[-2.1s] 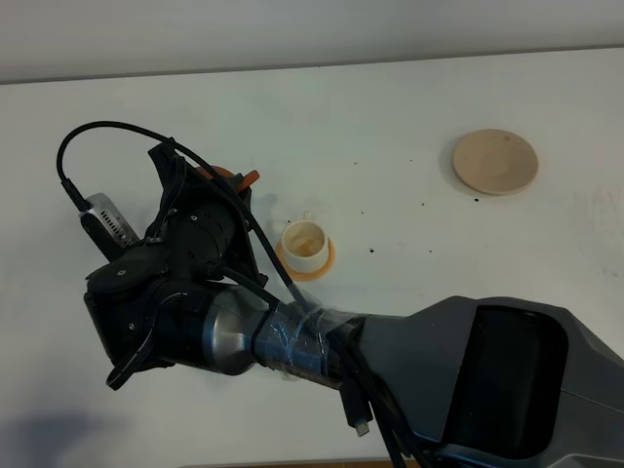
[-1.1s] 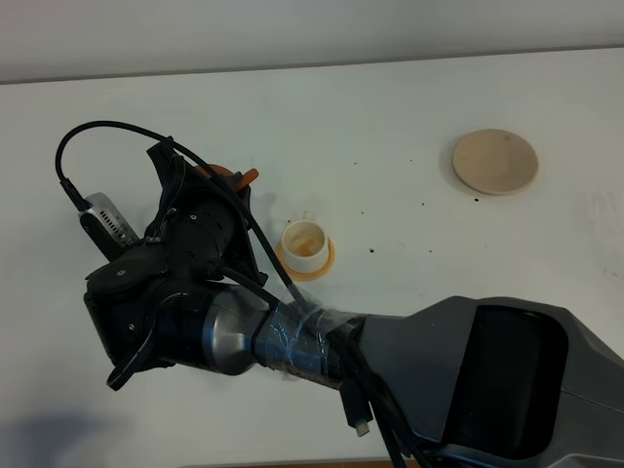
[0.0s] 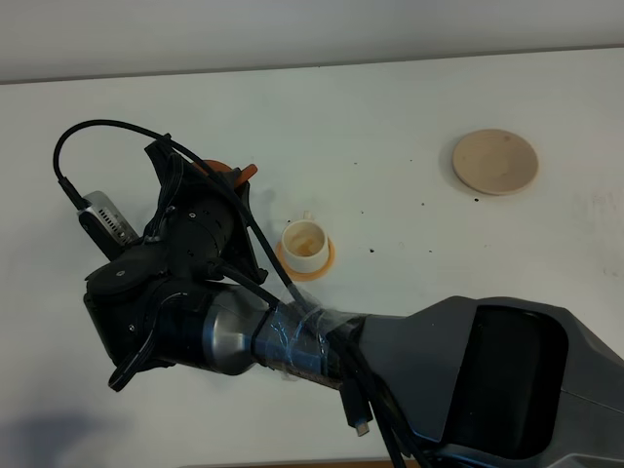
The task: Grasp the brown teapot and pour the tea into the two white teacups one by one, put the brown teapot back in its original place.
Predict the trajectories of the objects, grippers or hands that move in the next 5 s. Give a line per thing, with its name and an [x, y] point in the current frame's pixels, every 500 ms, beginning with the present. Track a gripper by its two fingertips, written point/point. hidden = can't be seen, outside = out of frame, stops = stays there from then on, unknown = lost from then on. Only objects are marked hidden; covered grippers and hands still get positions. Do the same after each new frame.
brown teapot: [209, 197] [209, 200] [209, 205] [208, 208] hidden [183, 193] [195, 209] [192, 201] [211, 170] [307, 190] hidden
black robot gripper: [241, 188]/[230, 175] [241, 191]/[231, 178] [242, 196]/[233, 182] [243, 199]/[235, 184] [234, 197]/[231, 182] [225, 206]/[228, 191] [234, 226]/[240, 212] [233, 218]/[239, 204] [255, 191]/[261, 176] [358, 218]/[364, 202] [400, 250]/[406, 234]

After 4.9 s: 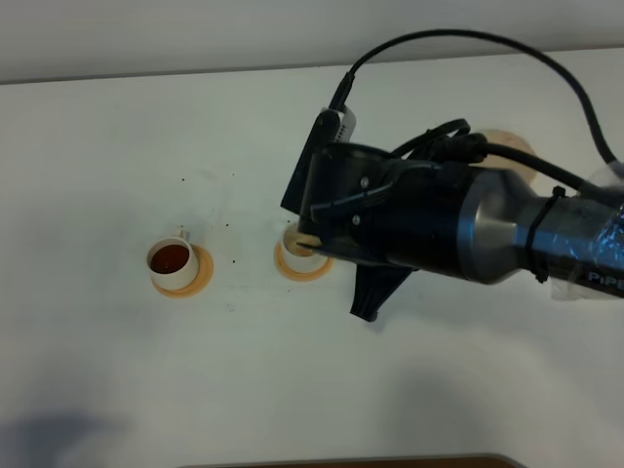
brown teapot: hidden hidden hidden [369, 227] [367, 224] [361, 216] [353, 204] [350, 195] [347, 189] [345, 183] [343, 181]
black robot gripper: [400, 250]/[406, 234] [404, 252]/[408, 237] [408, 239]/[409, 223] [409, 224]/[405, 208] [408, 215]/[402, 200] [401, 206]/[393, 192] [390, 197]/[381, 183] [386, 188]/[376, 174] [381, 179]/[371, 166] [377, 171]/[365, 157] [375, 167]/[363, 154]

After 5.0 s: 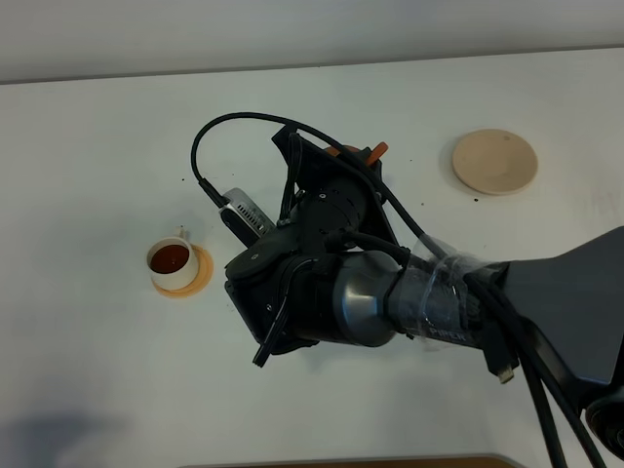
brown teapot: [343, 181] [343, 178] [342, 174] [342, 171] [342, 169] [344, 175] [350, 191] [346, 192] [352, 218] [353, 237] [376, 203]
black robot gripper: [375, 168]/[363, 154] [373, 164]/[360, 151] [370, 159]/[356, 146] [368, 155]/[353, 143] [367, 153]/[352, 142] [373, 160]/[360, 148] [385, 182]/[376, 168] [388, 203]/[389, 188] [392, 241]/[398, 227] [388, 263]/[395, 250] [412, 230]/[419, 217]

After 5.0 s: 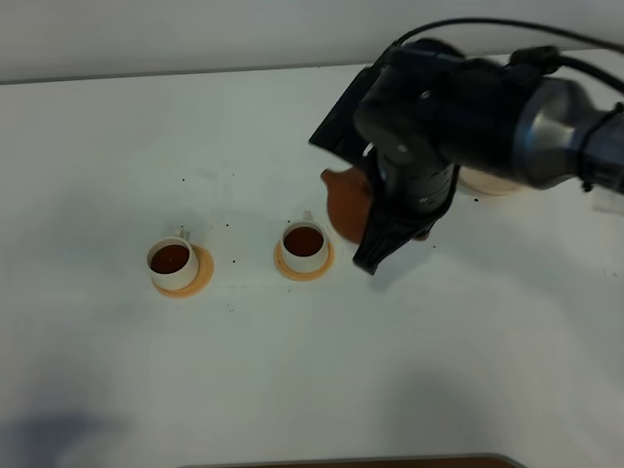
brown teapot: [370, 207] [445, 155] [500, 121] [491, 141] [490, 148] stops
black robot gripper: [407, 234]/[413, 220] [472, 187]/[482, 177] [519, 157]/[530, 149] [508, 176]/[520, 169] [510, 191]/[523, 187] [525, 225]/[546, 232] [541, 258]/[569, 278] [577, 334]/[601, 364] outside outside outside

